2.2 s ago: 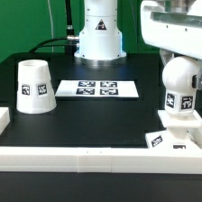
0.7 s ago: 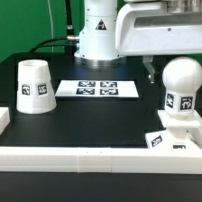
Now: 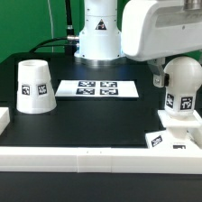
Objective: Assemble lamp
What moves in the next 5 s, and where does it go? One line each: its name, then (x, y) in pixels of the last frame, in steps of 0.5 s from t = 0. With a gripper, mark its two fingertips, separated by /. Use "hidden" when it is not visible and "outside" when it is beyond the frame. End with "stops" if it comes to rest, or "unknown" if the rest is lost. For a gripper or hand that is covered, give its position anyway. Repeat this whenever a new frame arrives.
gripper: (165, 85)/(197, 76) (168, 86)/(188, 76) (178, 87)/(178, 76) (194, 89)/(175, 77) (195, 87)/(176, 78) (192, 87)/(178, 78) (179, 86)/(190, 79) (171, 84)/(197, 80) (166, 83)/(200, 81) (161, 82)/(199, 84) (165, 79)/(196, 87)

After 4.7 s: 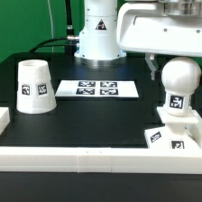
gripper: (162, 80)/(200, 85) (165, 79)/(194, 88) (170, 79)/(194, 89) (166, 77)/outside (163, 80)/outside (161, 83)/outside (164, 86)/(200, 77) (166, 88)/(190, 76) (184, 90)/(183, 76) (198, 90)/(181, 76) (194, 91)/(169, 77)

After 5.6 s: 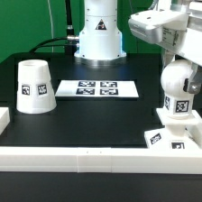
gripper: (189, 90)/(170, 78) (177, 90)/(178, 78) (169, 88)/(186, 79) (166, 85)/(194, 81) (163, 83)/(200, 84) (164, 80)/(200, 87) (167, 79)/(200, 88) (172, 78)/(200, 88) (164, 79)/outside (161, 82)/outside (162, 85)/(200, 79)

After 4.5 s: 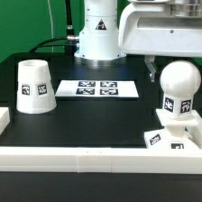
gripper: (161, 82)/outside (162, 85)/(200, 79) (170, 89)/(196, 78) (176, 91)/(188, 77) (182, 92)/(178, 77) (184, 93)/(166, 77) (180, 92)/(164, 79) (172, 91)/(169, 78) (162, 88)/(179, 78) (159, 85)/(187, 78) (158, 83)/(192, 80)

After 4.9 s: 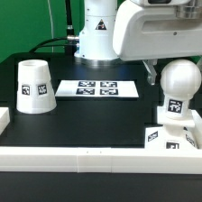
gripper: (158, 83)/(191, 80) (153, 82)/(195, 79) (121, 53)/(161, 49) (123, 56)/(163, 52) (74, 50)/(111, 44) (75, 50)/(112, 44) (43, 49)/(77, 44) (39, 54)/(72, 48) (32, 67)/(64, 62) (39, 68)/(59, 65) (48, 68)/(50, 67)

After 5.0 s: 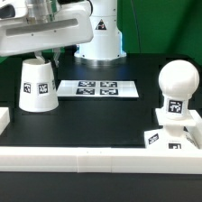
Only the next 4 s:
white lamp bulb: (178, 89) (178, 89) (178, 89) (178, 89) (178, 89) (178, 89) (176, 88) (173, 87) (173, 87)
white lamp base: (173, 134) (173, 134) (173, 134) (173, 134) (173, 134) (173, 134) (172, 133) (169, 132) (169, 132)
white lamp shade: (38, 86) (55, 79) (90, 62) (107, 49) (137, 38) (168, 27) (177, 45) (172, 68) (172, 85)
gripper: (48, 68)/(50, 67) (60, 61)/(62, 61) (110, 35)/(113, 35) (115, 28)/(118, 27) (149, 4)/(152, 3) outside (198, 20)/(200, 19) (192, 45)/(196, 44) (185, 47)/(199, 45)

